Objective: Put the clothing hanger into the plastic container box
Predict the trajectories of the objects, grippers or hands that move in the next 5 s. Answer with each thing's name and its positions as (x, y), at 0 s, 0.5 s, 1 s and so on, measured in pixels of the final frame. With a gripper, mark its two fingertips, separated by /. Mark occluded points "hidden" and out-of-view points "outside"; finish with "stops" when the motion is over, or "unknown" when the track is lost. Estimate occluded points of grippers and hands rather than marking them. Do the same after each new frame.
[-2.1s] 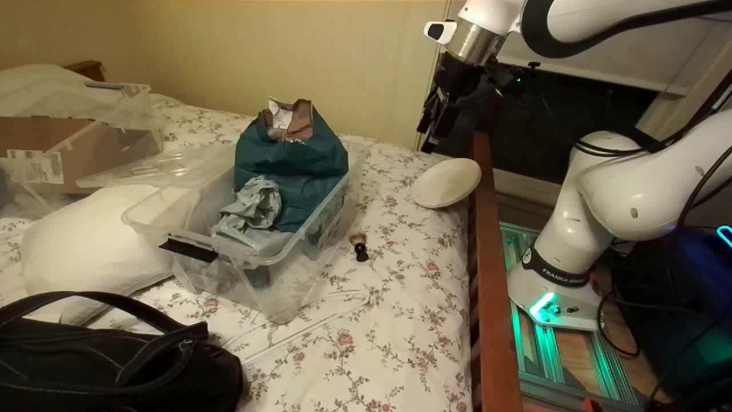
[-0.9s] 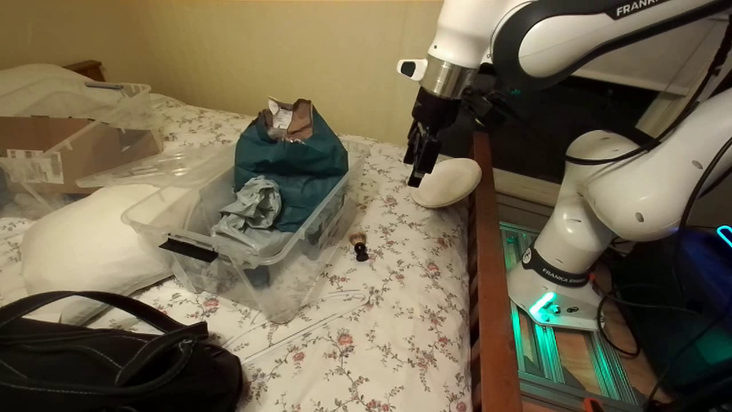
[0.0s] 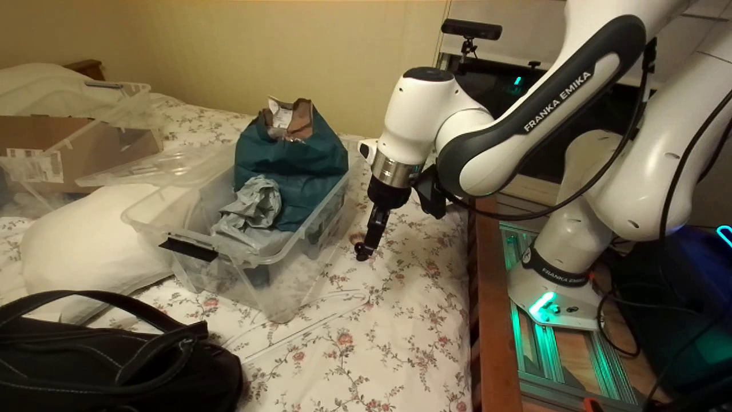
white plastic clothes hanger: (279, 327) (279, 327) (279, 327) (279, 327) (279, 327) (279, 327) (279, 328) (283, 331) (307, 332) (329, 332) (341, 330)
gripper: (374, 225)/(366, 251) (374, 228)/(366, 255) (373, 254)/(366, 280) (371, 281)/(365, 307) (371, 277)/(366, 299) (363, 287)/(360, 298) (361, 293)/(360, 298) (366, 300)/(365, 304) (388, 299)/(387, 303) (419, 289)/(420, 292) (421, 273)/(422, 276)

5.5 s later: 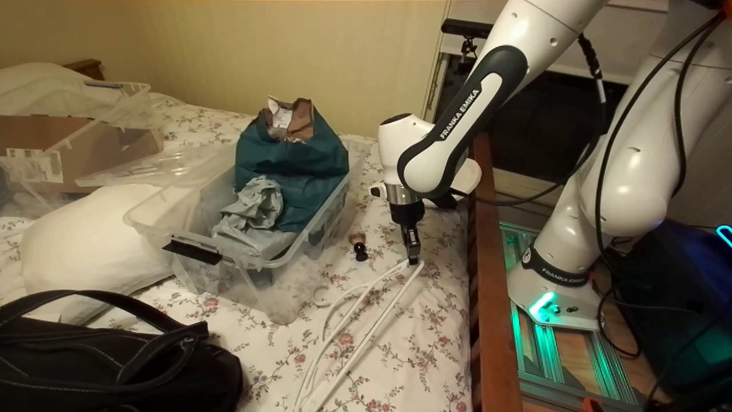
white plastic clothes hanger: (353, 327) (377, 319) (446, 325) (421, 323) (411, 325) stops
gripper: (412, 260)/(413, 263) (431, 241)/(433, 244) (466, 233)/(469, 235) (449, 225)/(453, 227) (419, 211)/(422, 213) (416, 215)/(421, 220) (417, 195)/(416, 215) (425, 191)/(420, 217) (404, 201)/(387, 220) (390, 230)/(362, 242) (397, 247)/(367, 258)

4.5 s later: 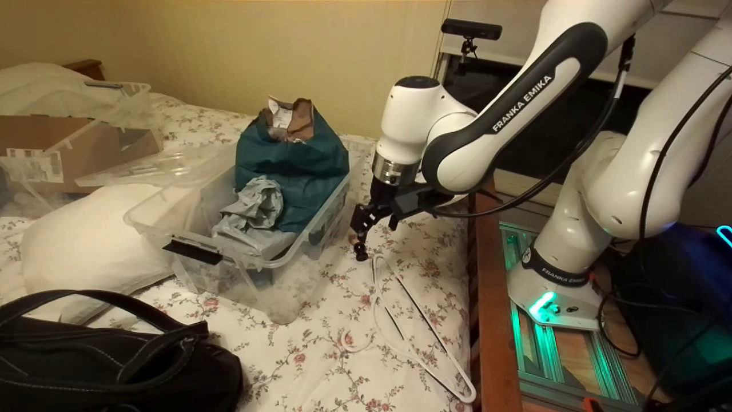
white plastic clothes hanger: (408, 328) (408, 328) (408, 328) (408, 328) (408, 328) (408, 328) (408, 328) (411, 328) (410, 324) (380, 300) (366, 282)
gripper: (390, 228)/(362, 240) (397, 246)/(367, 257) (397, 249)/(366, 259) (397, 259)/(366, 264) (399, 280)/(368, 281) (396, 294)/(374, 293) (393, 294)/(371, 293) (385, 293)/(379, 293) (381, 290)/(375, 290) (361, 262)/(355, 260) (353, 240)/(347, 238)

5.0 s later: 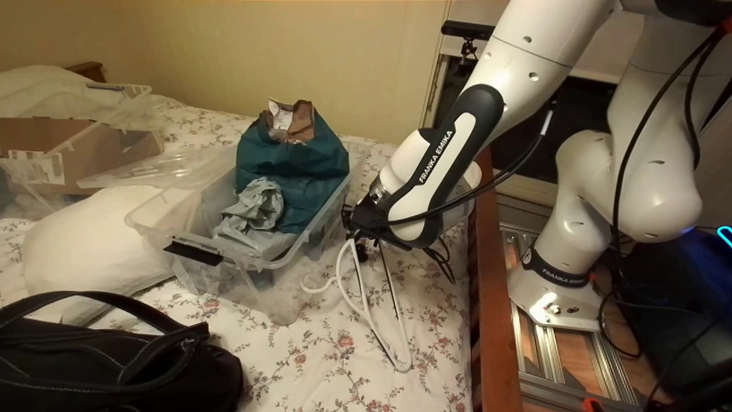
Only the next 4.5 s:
white plastic clothes hanger: (366, 282) (367, 288) (352, 283) (343, 272) (311, 224) (282, 151) (289, 129) (291, 169) (285, 205) (285, 204)
gripper: (353, 240)/(347, 238) (352, 244)/(345, 242) (348, 232)/(343, 230) (343, 212)/(337, 208) (320, 159)/(314, 153) (304, 86)/(300, 77) (316, 75)/(313, 66) (312, 120)/(307, 114) (296, 155)/(277, 139) (301, 156)/(267, 126)

